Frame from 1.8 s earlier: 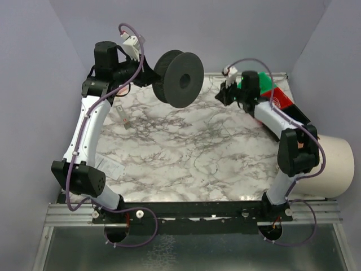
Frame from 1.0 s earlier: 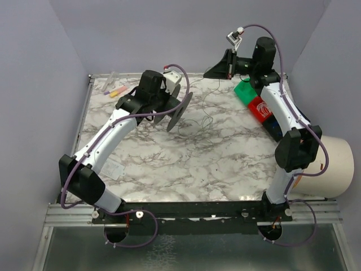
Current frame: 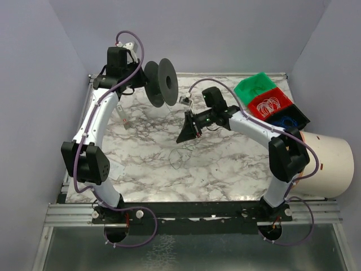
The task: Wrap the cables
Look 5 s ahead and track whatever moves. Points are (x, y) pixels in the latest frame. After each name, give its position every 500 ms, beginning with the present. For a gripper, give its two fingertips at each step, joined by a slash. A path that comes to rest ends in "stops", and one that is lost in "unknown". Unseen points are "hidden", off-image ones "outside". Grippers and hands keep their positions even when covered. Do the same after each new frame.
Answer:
black cable spool: (161, 82) (171, 86) (180, 106) (174, 110) (172, 101) (179, 82) (185, 58) (186, 54) (183, 55) (180, 54) (168, 51)
thin green cable: (182, 146) (195, 133) (216, 112) (212, 114) (200, 126) (195, 130) (192, 133) stops
robot's left gripper: (148, 80)/(148, 80) (153, 82)/(153, 82) (175, 106)/(175, 106) (162, 102)/(162, 102) (163, 97)/(163, 97) (169, 73)/(169, 73) (168, 40)/(168, 40) (171, 40)/(171, 40) (167, 40)/(167, 40) (164, 40)/(164, 40) (156, 37)/(156, 37)
robot's right gripper: (177, 141)/(177, 141) (198, 121)/(198, 121) (211, 90)/(211, 90) (204, 94)/(204, 94) (199, 113)/(201, 107) (200, 113)/(205, 103) (205, 107)/(210, 96) (201, 127)/(203, 111) (189, 139)/(190, 124) (183, 141)/(184, 128) (185, 133)/(185, 133)

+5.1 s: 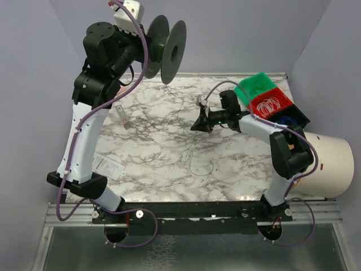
black cable spool: (165, 50) (117, 50) (111, 52) (146, 52) (169, 40) (174, 42) (176, 45) (178, 49) (178, 47) (177, 49) (168, 65)
thin green cable: (189, 133) (164, 107) (134, 124) (144, 124) (170, 125) (171, 129) (166, 129) (169, 129) (168, 129) (169, 131) (202, 115)
robot's left gripper: (148, 37)/(148, 37) (103, 40)/(103, 40) (97, 42)/(97, 42) (129, 37)/(129, 37) (145, 20)/(145, 20) (150, 21)/(150, 21) (151, 24)/(151, 24) (154, 28)/(154, 28) (152, 25)/(152, 25) (152, 28)/(152, 28) (148, 46)/(148, 46)
robot's right gripper: (192, 128)/(192, 128) (236, 108)/(236, 108) (235, 120)/(235, 116) (191, 124)/(192, 108) (175, 123)/(175, 109) (173, 136)/(171, 125) (180, 134)/(176, 122) (166, 139)/(164, 127) (157, 146)/(156, 138) (149, 138)/(149, 138) (193, 102)/(193, 102)

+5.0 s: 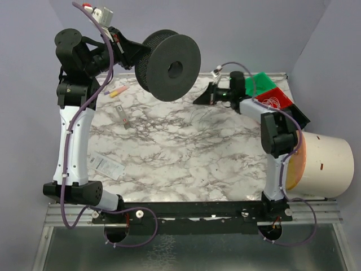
black cable spool: (168, 65) (167, 96) (164, 102) (160, 82) (168, 77) (177, 83) (182, 96) (182, 83) (168, 80) (169, 83) (176, 86)
thin green cable: (202, 115) (218, 101) (223, 95) (200, 141) (197, 152) (203, 146) (212, 134) (196, 112) (190, 133) (190, 128) (189, 113)
robot's left gripper: (148, 46)/(148, 46) (153, 79)/(153, 79) (156, 89)/(156, 89) (152, 72)/(152, 72) (150, 61)/(150, 61) (164, 73)/(164, 73) (168, 87)/(168, 87) (168, 82)/(168, 82) (157, 77)/(157, 77) (160, 70)/(160, 70) (162, 82)/(162, 82)
robot's right gripper: (192, 103)/(192, 103) (207, 73)/(207, 73) (204, 72)/(204, 72) (174, 127)/(174, 127) (170, 132)/(170, 132) (209, 100)/(209, 100) (204, 87)/(204, 87) (188, 90)/(188, 90) (170, 118)/(170, 118) (196, 102)/(196, 102) (213, 81)/(213, 81)

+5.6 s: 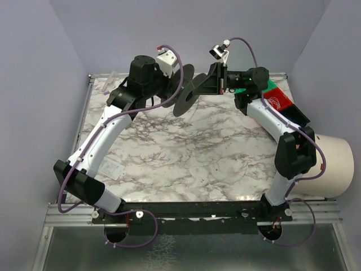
black cable spool: (184, 90) (178, 78) (173, 65) (178, 59) (191, 56) (196, 54) (194, 55) (191, 58) (182, 77) (173, 91) (169, 95)
thin green cable: (189, 95) (179, 95) (168, 95) (169, 99) (178, 106) (182, 112) (186, 107) (208, 108) (217, 96) (193, 83) (174, 102)
robot's left gripper: (169, 84)/(169, 84) (160, 76)/(160, 76) (150, 56)/(150, 56) (162, 55)/(162, 55) (171, 49)/(171, 49) (171, 47)/(171, 47) (171, 51)/(171, 51) (167, 48)/(167, 48) (161, 68)/(161, 68) (162, 84)/(162, 84) (159, 92)/(159, 92)
robot's right gripper: (193, 93)/(193, 93) (171, 117)/(171, 117) (185, 124)/(186, 123) (191, 132)/(191, 115) (184, 134)/(185, 118) (183, 134)/(183, 118) (172, 132)/(171, 128) (192, 116)/(192, 116) (207, 87)/(207, 87) (198, 88)/(198, 88) (177, 99)/(177, 99)

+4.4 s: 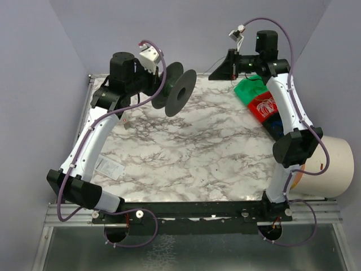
black cable spool: (174, 89) (168, 98) (171, 83) (176, 77) (179, 83) (181, 93) (177, 95) (177, 86) (182, 78) (187, 77) (189, 82)
thin green cable: (197, 79) (176, 102) (168, 102) (188, 102) (196, 98) (187, 95) (177, 96) (176, 89) hidden hidden hidden
robot's left gripper: (160, 82)/(160, 82) (159, 91)/(159, 91) (159, 77)/(159, 77) (157, 68)/(157, 68) (163, 76)/(163, 76) (174, 92)/(174, 92) (168, 91)/(168, 91) (162, 75)/(162, 75) (166, 73)/(166, 73) (168, 77)/(168, 77) (171, 89)/(171, 89)
robot's right gripper: (207, 79)/(207, 79) (177, 99)/(177, 99) (174, 129)/(174, 129) (187, 129)/(187, 129) (202, 102)/(202, 102) (204, 91)/(204, 91) (175, 114)/(175, 114) (173, 135)/(173, 135) (189, 124)/(189, 124) (203, 106)/(203, 106) (210, 108)/(210, 108)

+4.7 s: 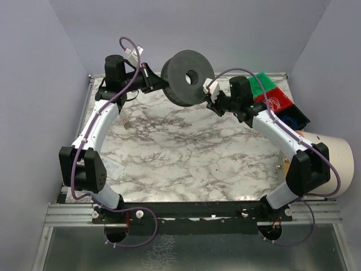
black cable spool: (188, 78) (190, 84) (193, 91) (193, 101) (190, 105) (193, 109) (191, 109) (194, 110) (193, 117) (198, 121) (202, 120)
thin green cable: hidden hidden hidden (191, 99) (189, 105) (192, 109) (190, 108) (190, 110) (184, 113) hidden hidden
robot's left gripper: (168, 83)/(168, 83) (173, 92)/(173, 92) (172, 96)/(172, 96) (171, 102)/(171, 102) (174, 107)/(174, 107) (177, 111)/(177, 111) (181, 115)/(181, 115) (182, 116)/(182, 116) (179, 120)/(179, 120) (179, 131)/(183, 129) (170, 130)/(180, 128)
robot's right gripper: (208, 105)/(208, 105) (212, 106)/(212, 106) (212, 110)/(212, 110) (217, 120)/(217, 120) (212, 117)/(212, 117) (195, 123)/(195, 123) (188, 129)/(188, 129) (196, 148)/(195, 144) (210, 134)/(211, 128) (209, 128)/(212, 123) (213, 126)/(217, 120)

